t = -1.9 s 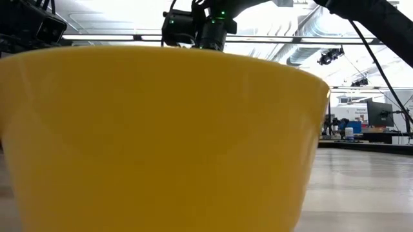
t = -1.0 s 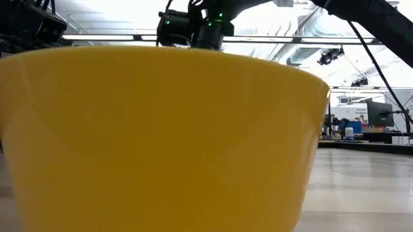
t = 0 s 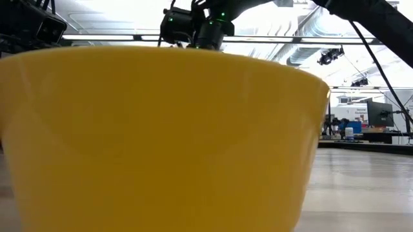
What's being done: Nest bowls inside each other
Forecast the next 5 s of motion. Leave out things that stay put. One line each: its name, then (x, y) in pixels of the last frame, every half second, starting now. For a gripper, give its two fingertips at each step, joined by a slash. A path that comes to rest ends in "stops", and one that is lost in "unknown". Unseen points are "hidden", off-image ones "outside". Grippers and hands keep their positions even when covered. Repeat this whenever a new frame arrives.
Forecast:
robot's right gripper: (178, 112)/(183, 115) (179, 106)/(184, 110) (181, 75)/(186, 79) (173, 59)/(180, 66) (170, 64)/(177, 70) (176, 67)/(185, 74) (189, 52)/(201, 62) (208, 50)/(221, 62) (225, 50)/(239, 64) (226, 76)/(241, 87) (228, 96)/(242, 106)

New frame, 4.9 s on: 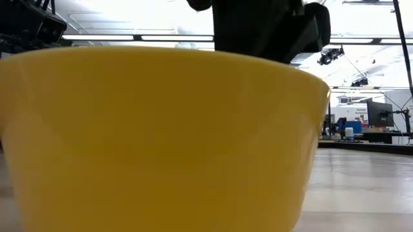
yellow bowl: (159, 148) (159, 148) (159, 148) (159, 148) (159, 148) (162, 149) (169, 150) (145, 150) (130, 152) (134, 76) (148, 66)
robot's right gripper: (230, 97)/(243, 106) (238, 106)/(249, 112) (230, 128)/(241, 131) (228, 130)/(239, 133) (226, 130)/(237, 134) (229, 131)/(234, 133) (230, 132)/(230, 132) (219, 129)/(219, 129) (201, 126)/(201, 126) (195, 66)/(195, 66) (179, 68)/(179, 68)

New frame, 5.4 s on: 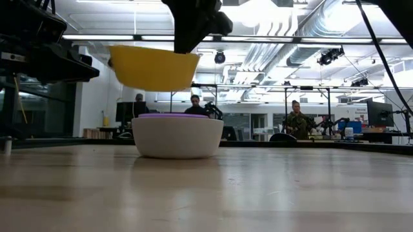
yellow bowl: (154, 68) (166, 80) (170, 74) (172, 82) (173, 91) (172, 100) (171, 109) (171, 114) (170, 120) (170, 123) (169, 123)
robot's right gripper: (179, 58)/(179, 58) (186, 70)/(186, 70) (190, 74)/(190, 74) (190, 81)/(190, 81) (191, 87)/(191, 87) (185, 93)/(185, 93) (189, 104)/(189, 104) (188, 106)/(188, 106) (183, 112)/(185, 113) (177, 110)/(181, 112) (176, 103)/(181, 105)

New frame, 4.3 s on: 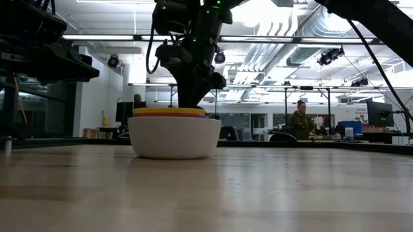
robot's right gripper: (181, 112)/(185, 113) (175, 109)/(180, 111) (177, 91)/(182, 92) (168, 70)/(174, 72) (175, 52)/(180, 56) (192, 34)/(194, 41) (227, 32)/(226, 39) (276, 36)/(271, 44) (310, 31)/(301, 40) (331, 31)/(321, 39) (350, 29)/(337, 37)

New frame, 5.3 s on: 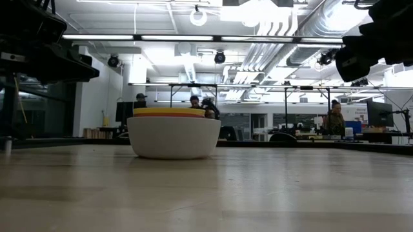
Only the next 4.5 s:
robot's right gripper: (359, 27)/(345, 36) (364, 25)/(349, 34) (353, 40)/(342, 48) (362, 41)/(349, 48) stops

